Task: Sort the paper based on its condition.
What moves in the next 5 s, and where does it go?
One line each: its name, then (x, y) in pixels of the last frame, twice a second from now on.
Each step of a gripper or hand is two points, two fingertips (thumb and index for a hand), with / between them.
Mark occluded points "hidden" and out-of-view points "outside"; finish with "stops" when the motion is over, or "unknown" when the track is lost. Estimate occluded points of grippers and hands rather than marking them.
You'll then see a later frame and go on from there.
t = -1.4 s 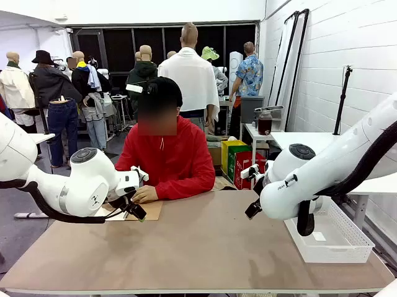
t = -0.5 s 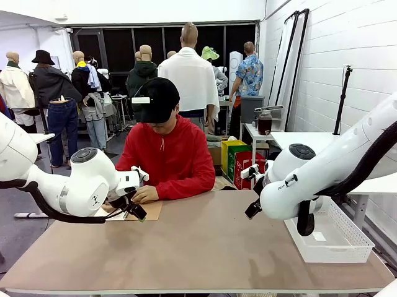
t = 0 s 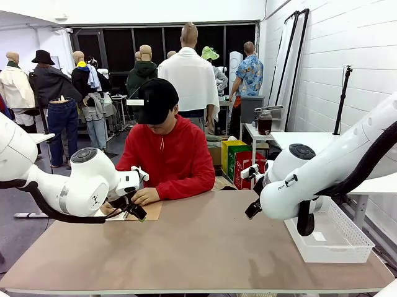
orange pencil: hidden hidden hidden (110, 201) (110, 199) (110, 198) (110, 198) (108, 198) (106, 198) (103, 197) (101, 196)
left gripper: (143, 220)/(128, 217) (138, 209)/(124, 205) (134, 197)/(119, 194) (131, 187)/(116, 184) (132, 181)/(118, 178) stops
right gripper: (248, 218)/(263, 214) (247, 207)/(262, 204) (246, 197)/(261, 194) (245, 186)/(260, 185) (243, 180)/(258, 179) stops
hand on the left: (118, 210)/(117, 214) (119, 210)/(118, 214) (120, 210)/(119, 215) (120, 210)/(120, 215) (121, 210)/(119, 214) (120, 210)/(118, 214) (119, 210)/(117, 214) (117, 210)/(115, 214) (116, 210)/(114, 214) (113, 210)/(111, 214) (111, 210)/(107, 213)
hand on the right: (133, 196)/(130, 204) (132, 195)/(127, 207) (131, 195)/(125, 211) (131, 194)/(123, 214) stops

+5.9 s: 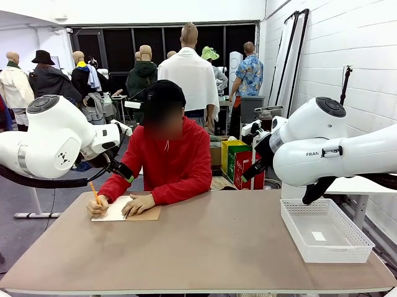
orange pencil: (97, 197) (96, 198) (96, 199) (95, 199) (94, 199) (93, 199) (92, 199) (90, 196) (122, 194) (156, 196) (182, 204)
hand on the left: (106, 210)/(102, 213) (106, 210)/(102, 214) (104, 210)/(101, 214) (102, 210)/(99, 214) (100, 210)/(97, 214) (99, 210)/(95, 214) (97, 210)/(93, 214) (93, 209)/(89, 213) (118, 197)/(115, 202) (133, 192)/(131, 198) (124, 205)/(122, 212)
hand on the right: (129, 195)/(122, 214) (129, 195)/(122, 214) (128, 195)/(122, 210) (128, 196)/(122, 206) (127, 197)/(122, 204) (128, 198)/(123, 206) (128, 199)/(122, 207) (128, 199)/(122, 207) (140, 193)/(137, 199) (158, 193)/(158, 196) (179, 202)/(183, 203)

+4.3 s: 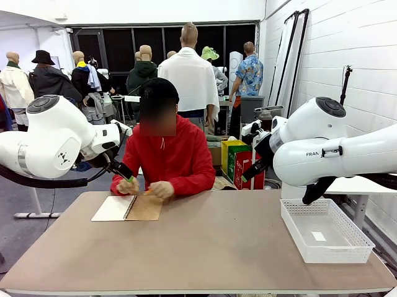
white sheet of paper: (114, 208) (114, 208) (113, 208) (113, 207) (113, 206) (116, 204) (122, 198) (122, 193) (122, 192) (123, 190) (130, 184)
orange pencil: (146, 193) (171, 201) (187, 206) stops
hand on the left: (136, 187)/(135, 193) (128, 200)/(125, 207) (122, 208)/(119, 215) (121, 208)/(117, 217) (121, 209)/(115, 218) (131, 207)/(127, 213) (139, 197)/(134, 203) (136, 191)/(129, 195) (134, 196)/(127, 202) (133, 198)/(126, 205) (137, 187)/(131, 193)
hand on the right: (149, 189)/(148, 193) (171, 198)/(173, 200) (175, 204)/(178, 207) (154, 203)/(153, 211) (133, 202)/(128, 216) (135, 204)/(128, 216) (135, 205)/(128, 216) (135, 205)/(128, 216) (135, 205)/(129, 216) (135, 205)/(129, 215) (136, 202)/(131, 211)

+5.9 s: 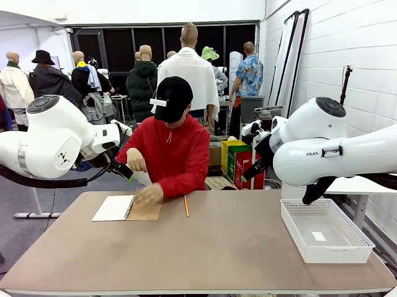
white sheet of paper: (142, 175) (144, 176) (146, 176) (149, 176) (155, 168) (164, 164) (188, 169) (192, 174) (196, 178) (202, 176) (205, 177)
right gripper: (243, 180)/(258, 179) (243, 180)/(258, 179) (243, 180)/(258, 179) (243, 180)/(258, 179) (243, 180)/(258, 179) (243, 180)/(258, 179) (243, 180)/(258, 179) (244, 179)/(260, 179) (246, 175)/(267, 179) (250, 171)/(272, 182) (247, 171)/(269, 184)
hand on the left: (145, 168)/(140, 171) (145, 167)/(142, 172) (145, 167)/(143, 173) (143, 168)/(142, 175) (132, 175)/(131, 181) (124, 181)/(123, 186) (126, 181)/(125, 187) (126, 181)/(125, 187) (126, 182)/(125, 188) (127, 183)/(125, 189) (129, 187)/(125, 193)
hand on the right: (137, 196)/(135, 205) (143, 191)/(141, 198) (149, 185)/(147, 190) (155, 180)/(154, 184) (163, 178)/(165, 180) (174, 176)/(179, 176) (194, 174)/(199, 174) (200, 172)/(201, 178) (203, 176)/(205, 181) (207, 175)/(207, 181) (208, 175)/(209, 181)

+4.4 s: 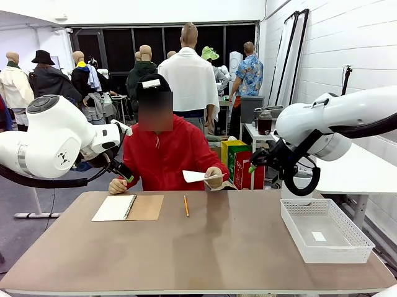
white sheet of paper: (201, 176) (205, 177) (204, 177) (204, 177) (204, 177) (204, 177) (204, 177) (204, 177) (205, 178) (209, 177) (224, 176)
right gripper: (250, 171)/(272, 182) (249, 171)/(272, 183) (238, 169)/(257, 187) (233, 168)/(249, 188) (228, 166)/(241, 188) (222, 166)/(234, 188) (217, 168)/(227, 189) (217, 175)/(222, 186) (218, 180)/(219, 182) (220, 177)/(221, 179) (237, 167)/(238, 169)
hand on the right: (207, 174)/(207, 181) (208, 175)/(209, 181) (208, 175)/(208, 181) (208, 175)/(208, 181) (208, 176)/(208, 181) (208, 176)/(208, 181) (208, 176)/(208, 181) (208, 176)/(209, 181) (208, 177)/(209, 182) (208, 177)/(209, 184) (206, 184)/(207, 192)

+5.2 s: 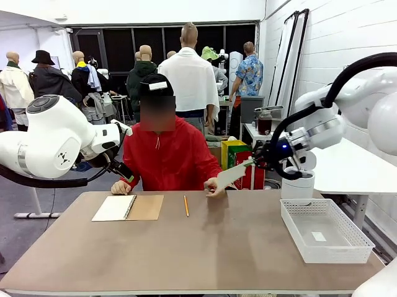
white sheet of paper: (230, 176) (251, 180) (256, 181) (277, 177) (295, 190) (305, 205) (309, 210) (308, 211) (309, 214) (309, 219) (315, 226)
orange pencil: (186, 206) (182, 204) (150, 187) (110, 186) (108, 194) (108, 198) (110, 200) (110, 200) (109, 199) (106, 199) (105, 199)
right gripper: (243, 163)/(244, 165) (260, 164)/(261, 166) (264, 165)/(265, 166) (285, 166)/(287, 168) (304, 180)/(306, 182) (315, 199)/(316, 201) (318, 206)/(319, 207) (315, 202)/(316, 203) (314, 203)/(316, 205) (315, 204)/(316, 206) (318, 212)/(319, 213)
hand on the left: (130, 187)/(126, 194) (131, 185)/(128, 192) (141, 185)/(135, 188) (114, 189)/(112, 194) (113, 201)/(111, 206) (117, 206)/(115, 210) (119, 207)/(118, 212) (118, 207)/(116, 212) (117, 207)/(115, 212) (115, 207)/(113, 212) (114, 207)/(111, 212)
hand on the right: (205, 187)/(207, 196) (183, 197)/(186, 201) (152, 184)/(155, 187) (137, 194)/(136, 200) (131, 199)/(127, 210) (130, 200)/(124, 212) stops

